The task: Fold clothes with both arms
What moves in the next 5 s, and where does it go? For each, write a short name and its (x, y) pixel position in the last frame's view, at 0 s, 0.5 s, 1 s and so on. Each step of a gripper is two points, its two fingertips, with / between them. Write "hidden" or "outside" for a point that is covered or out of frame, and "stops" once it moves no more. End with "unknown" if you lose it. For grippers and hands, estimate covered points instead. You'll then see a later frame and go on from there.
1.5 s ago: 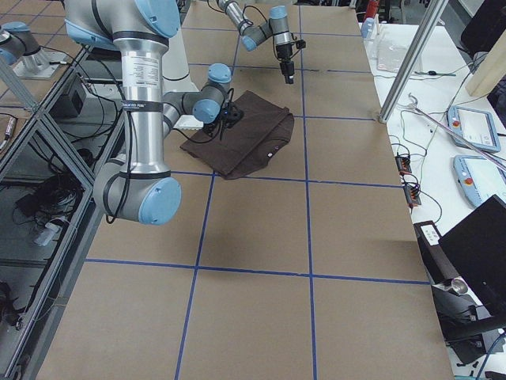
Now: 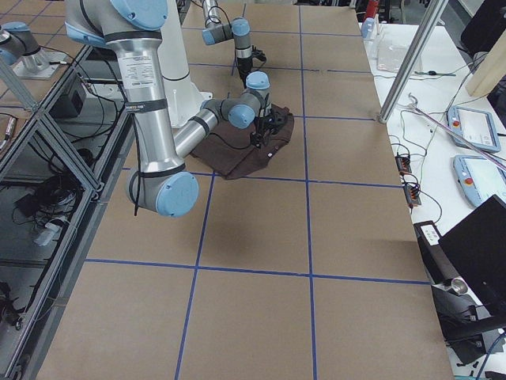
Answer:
dark brown T-shirt: (241, 135) (241, 135) (241, 135) (241, 135) (242, 134) (246, 133) (261, 127) (276, 122) (285, 120) (292, 120) (298, 120)
robot's left gripper: (246, 89)/(250, 93) (242, 91)/(247, 95) (242, 92)/(246, 96) (243, 92)/(246, 96) (245, 93)/(247, 95) (250, 92)/(250, 92) (263, 86)/(264, 86) (301, 82)/(301, 83) (329, 87)/(329, 87) (341, 88)/(342, 89) (336, 74)/(340, 76)
robot's right gripper: (271, 135)/(259, 148) (271, 137)/(259, 150) (271, 137)/(259, 150) (271, 137)/(259, 150) (271, 137)/(259, 149) (271, 137)/(259, 150) (271, 136)/(259, 149) (273, 135)/(261, 148) (275, 129)/(264, 143) (277, 120)/(266, 134) (271, 109)/(262, 123)

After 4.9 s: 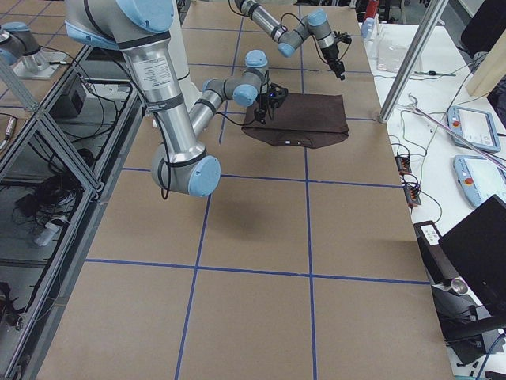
robot's left gripper: (338, 78)/(342, 80) (327, 59)/(330, 60) (324, 58)/(327, 59) (324, 58)/(327, 59) (324, 58)/(327, 59) (323, 59)/(327, 59) (322, 60)/(326, 60) stops
robot's right gripper: (273, 110)/(264, 124) (259, 106)/(255, 119) (250, 114)/(248, 126) (247, 120)/(246, 131) (247, 125)/(247, 136) (248, 135)/(249, 146) (253, 131)/(253, 143) (257, 120)/(249, 132) (255, 124)/(245, 133) (253, 126)/(244, 133) (249, 128)/(248, 128)

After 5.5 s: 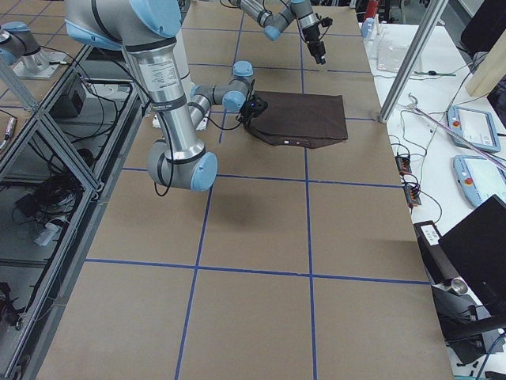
dark brown T-shirt: (297, 120) (296, 120) (295, 120) (294, 120) (294, 120) (293, 120) (286, 118) (279, 117) (274, 116) (276, 117) (278, 118)
robot's left gripper: (318, 64)/(322, 65) (295, 70)/(299, 69) (262, 84)/(266, 85) (248, 90)/(253, 93) (245, 90)/(250, 94) (242, 92)/(246, 95) (243, 93)/(245, 95) (243, 90)/(244, 90) (234, 73)/(234, 73) (242, 65)/(242, 65) (267, 68)/(267, 68)
robot's right gripper: (248, 125)/(248, 125) (246, 122)/(246, 123) (245, 120)/(245, 121) (245, 119)/(244, 120) (245, 119)/(244, 119) (245, 119)/(244, 120) (245, 120)/(244, 120) (244, 119)/(243, 119) (225, 108)/(224, 108) (237, 97)/(236, 98) (267, 105)/(266, 105)

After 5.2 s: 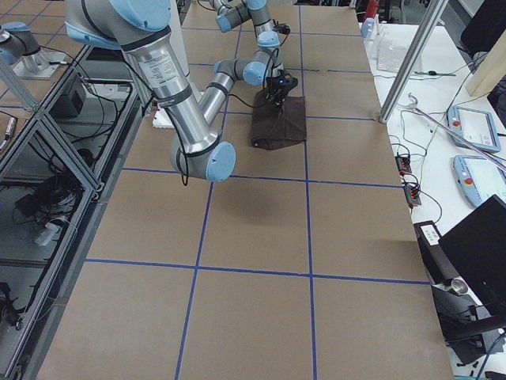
robot's left gripper: (278, 73)/(278, 73) (311, 82)/(314, 84) (309, 72)/(315, 77) (302, 51)/(301, 57) (304, 19)/(299, 25) outside/(298, 4) outside/(292, 4) outside/(287, 3) outside/(282, 2) outside/(280, 4) outside/(284, 3)
robot's right gripper: (281, 107)/(280, 108) (321, 117)/(317, 121) (337, 118)/(327, 130) (341, 149)/(336, 166) (334, 193)/(336, 215) (311, 200)/(314, 224) (291, 213)/(295, 237) (277, 222)/(282, 247) (273, 225)/(276, 250) (270, 228)/(273, 254) (271, 230)/(275, 256)

